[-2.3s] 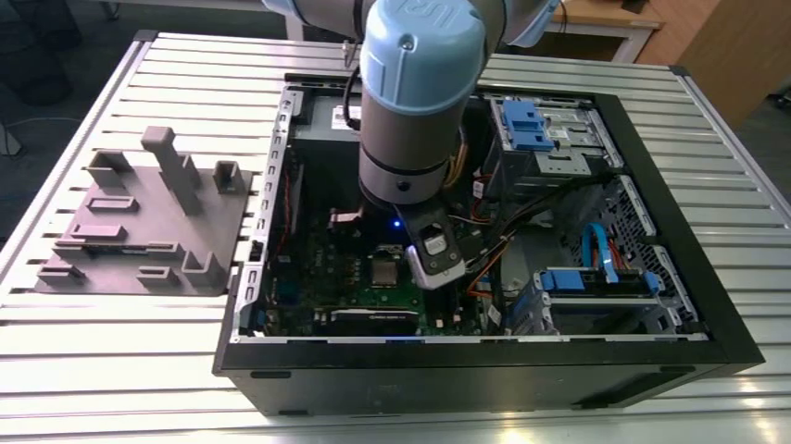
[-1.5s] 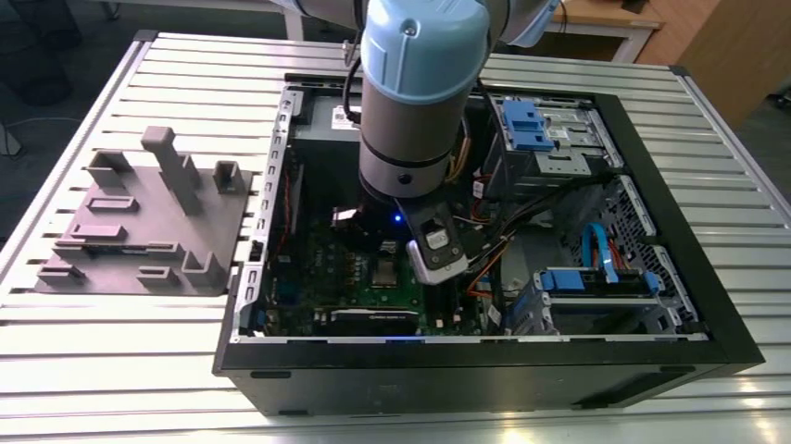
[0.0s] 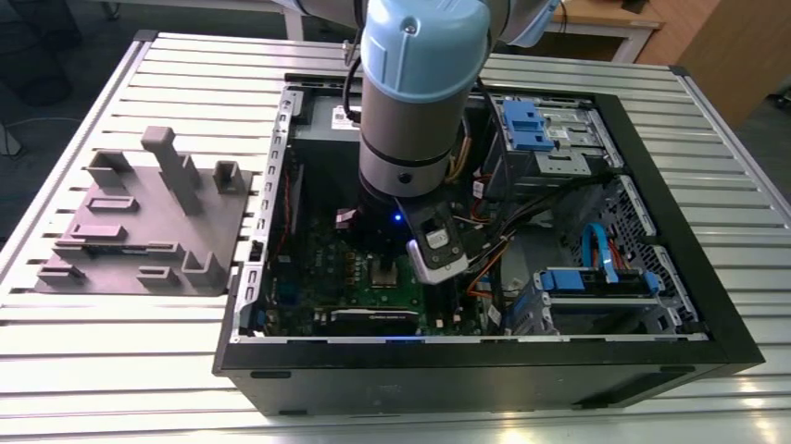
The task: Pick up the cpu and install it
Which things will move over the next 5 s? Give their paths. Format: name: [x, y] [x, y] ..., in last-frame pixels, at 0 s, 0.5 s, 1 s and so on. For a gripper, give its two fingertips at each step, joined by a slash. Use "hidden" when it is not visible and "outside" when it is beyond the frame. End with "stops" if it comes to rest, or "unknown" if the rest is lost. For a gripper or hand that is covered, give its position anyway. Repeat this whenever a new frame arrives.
gripper: [391, 266]/[391, 266] [391, 266]/[391, 266] [391, 265]/[391, 265] [391, 263]/[391, 263] [392, 256]/[392, 256] [393, 246]/[393, 246] stops

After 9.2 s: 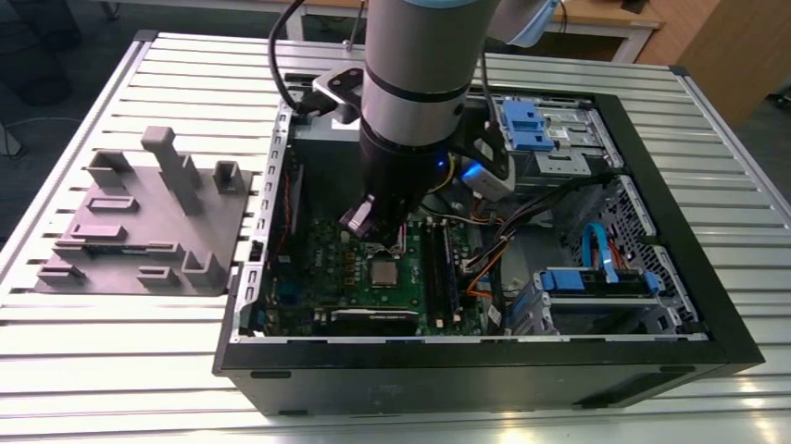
gripper: [390, 244]/[390, 244] [390, 244]/[389, 244] [389, 235]/[389, 236] [389, 237]/[389, 237] [404, 238]/[404, 238] [416, 232]/[416, 233] [423, 230]/[422, 230] [423, 227]/[423, 227] [422, 223]/[422, 223] [421, 218]/[421, 218] [420, 215]/[420, 215]

